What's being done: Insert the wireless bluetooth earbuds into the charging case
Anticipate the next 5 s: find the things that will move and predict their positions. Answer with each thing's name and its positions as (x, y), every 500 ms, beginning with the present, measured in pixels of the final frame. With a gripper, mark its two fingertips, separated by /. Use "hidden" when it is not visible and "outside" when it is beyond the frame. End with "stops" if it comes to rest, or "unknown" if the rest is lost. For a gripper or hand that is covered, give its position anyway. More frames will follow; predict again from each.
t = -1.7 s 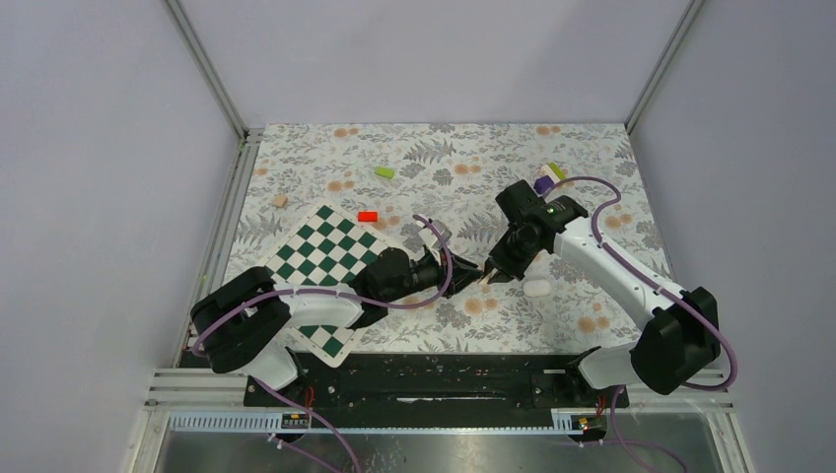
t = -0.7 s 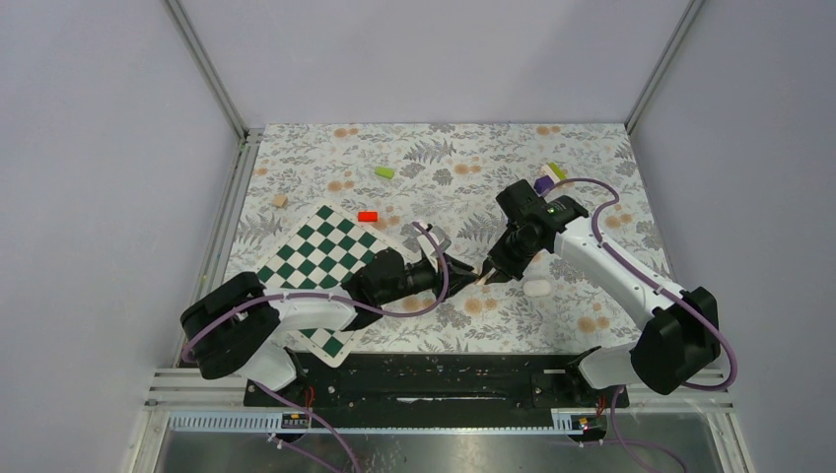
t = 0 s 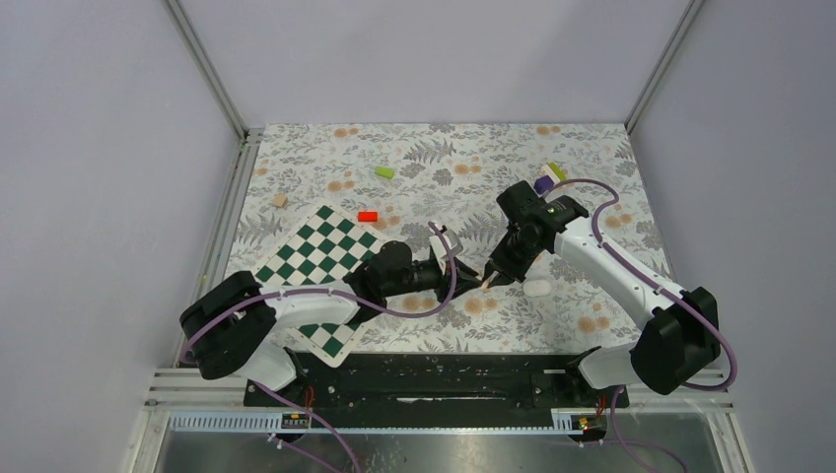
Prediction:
robot's left gripper: (479, 277)/(482, 283) (479, 278)/(484, 289) (470, 264)/(486, 296) (455, 244)/(474, 270) (453, 272)/(461, 279) (450, 267)/(473, 293) (451, 266)/(475, 290) (454, 260)/(476, 280) (452, 258)/(473, 276) stops

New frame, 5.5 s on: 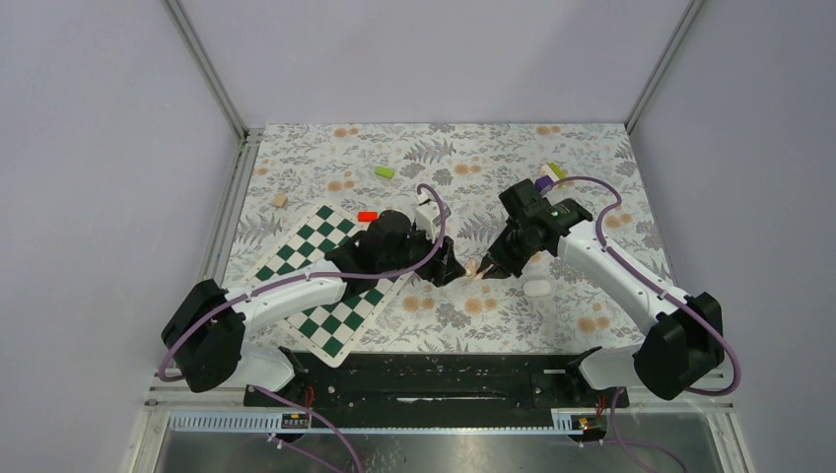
beige charging case: (473, 272) (473, 272) (475, 272) (478, 272) (474, 272) (472, 271) (472, 265) (467, 250) stops
robot's left gripper: (448, 256)/(465, 270) (448, 256)/(464, 269) (449, 257)/(466, 270) (452, 255)/(469, 266) (449, 251)/(466, 262) (406, 232)/(440, 237) (404, 235)/(440, 239) (416, 241)/(452, 248) (441, 240)/(464, 245) (445, 243)/(461, 246) (448, 243)/(462, 246)
robot's right gripper: (480, 271)/(484, 275) (480, 271)/(484, 275) (482, 272)/(486, 276) (484, 273)/(488, 276) (482, 273)/(486, 277) (481, 273)/(485, 277) (481, 271)/(485, 274) (472, 247)/(476, 251) stops

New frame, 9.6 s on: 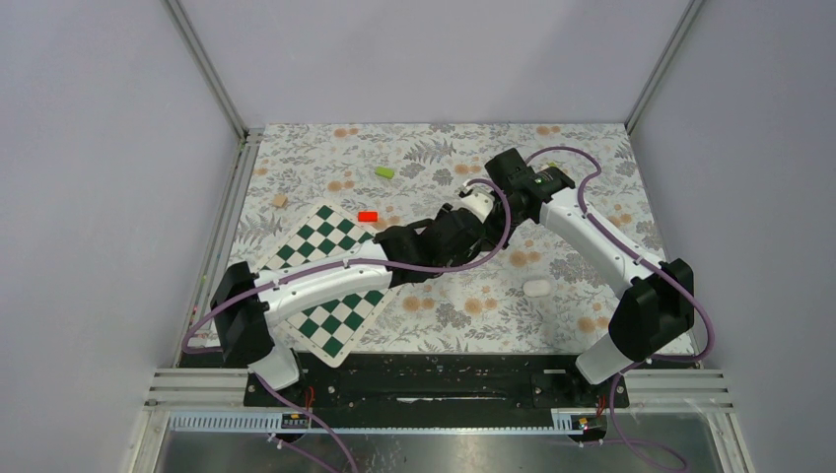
beige charging case: (470, 244) (470, 244) (465, 248) (462, 256) (461, 259) stops
robot's left gripper: (446, 237)/(460, 246) (450, 240)/(457, 244) (454, 243)/(459, 247) (456, 248)/(460, 253) (456, 248)/(465, 257) (453, 243)/(466, 254) (449, 241)/(464, 254) (450, 256)/(460, 264) (451, 258)/(459, 263) (457, 258)/(462, 261) (457, 257)/(466, 264)

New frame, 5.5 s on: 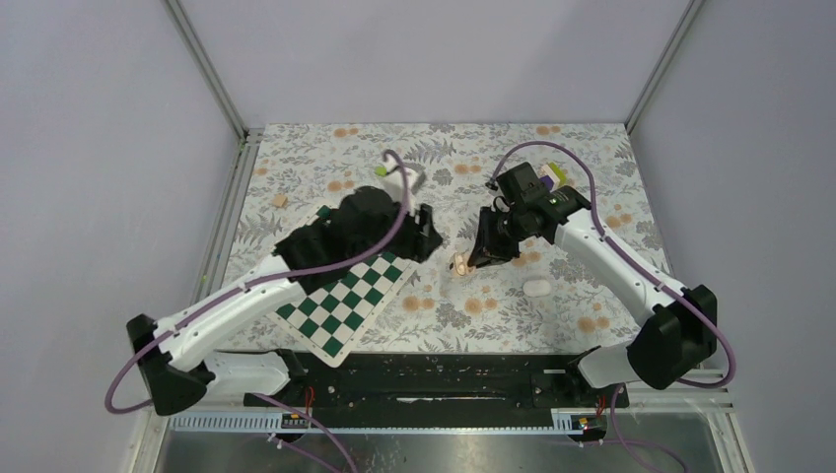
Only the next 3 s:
beige charging case: (460, 265) (457, 269) (464, 276) (474, 281) (481, 284) stops
robot's left gripper: (423, 231)/(443, 240) (406, 241)/(425, 243) (407, 248)/(426, 249) (408, 247)/(426, 249) (410, 249)/(428, 251) (410, 249)/(428, 250) (399, 243)/(424, 245)
robot's right gripper: (470, 264)/(474, 265) (468, 269)/(473, 270) (473, 269)/(478, 270) (486, 277)/(491, 278) (493, 282)/(500, 282) (490, 277)/(504, 279) (491, 234)/(520, 237)

